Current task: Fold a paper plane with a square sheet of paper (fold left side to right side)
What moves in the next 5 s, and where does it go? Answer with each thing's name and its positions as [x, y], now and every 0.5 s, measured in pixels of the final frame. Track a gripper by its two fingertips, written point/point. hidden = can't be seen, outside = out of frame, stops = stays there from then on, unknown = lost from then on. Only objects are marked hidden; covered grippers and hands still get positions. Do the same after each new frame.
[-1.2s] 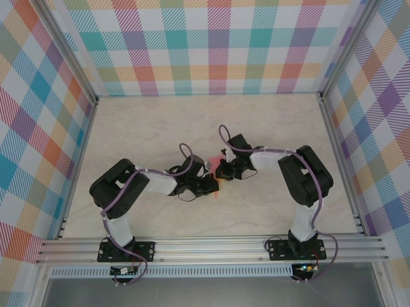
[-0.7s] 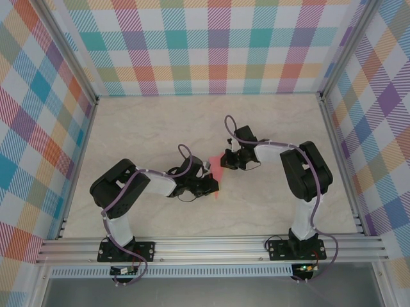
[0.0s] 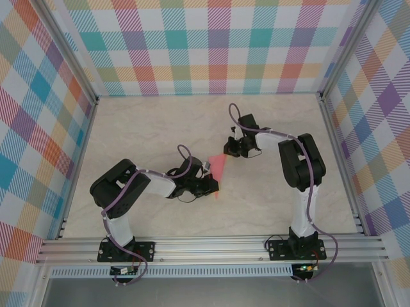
pink paper plane: [217, 169] [217, 169] [217, 171] [218, 171] [220, 173] [221, 175] [221, 175] [220, 175] [219, 174] [220, 162] [225, 140]
robot's left gripper: [219, 189]/[219, 189] [218, 186]/[221, 185] [188, 155]/[195, 154] [169, 162]/[177, 161] [163, 162]/[172, 160] [162, 163]/[171, 161] [159, 166]/[176, 162] [158, 166]/[176, 162] [158, 166]/[176, 162] [154, 167]/[173, 164] [152, 168]/[173, 165]
robot's right gripper: [225, 153]/[225, 153] [233, 145]/[237, 146] [216, 164]/[232, 165] [220, 173]/[220, 173] [215, 171]/[215, 171] [226, 175]/[234, 176] [217, 185]/[228, 185] [217, 185]/[226, 184] [217, 185]/[221, 185] [220, 174]/[220, 174] [225, 149]/[225, 149]

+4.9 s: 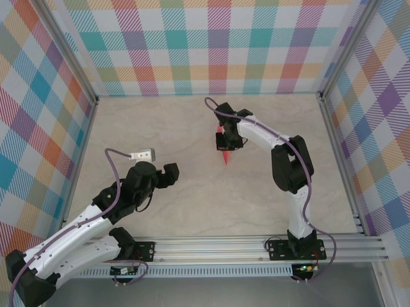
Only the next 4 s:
robot's left gripper: [152, 168]/[173, 165] [152, 168]/[173, 165] [153, 168]/[174, 166] [153, 168]/[174, 166] [141, 165]/[165, 159] [110, 158]/[133, 148] [117, 164]/[139, 159] [131, 157]/[153, 155] [126, 152]/[147, 149]
robot's right gripper: [224, 150]/[224, 150] [227, 150]/[227, 150] [226, 153]/[228, 152] [224, 153]/[231, 152] [241, 146]/[262, 144] [273, 156]/[296, 159] [269, 148]/[291, 148] stops

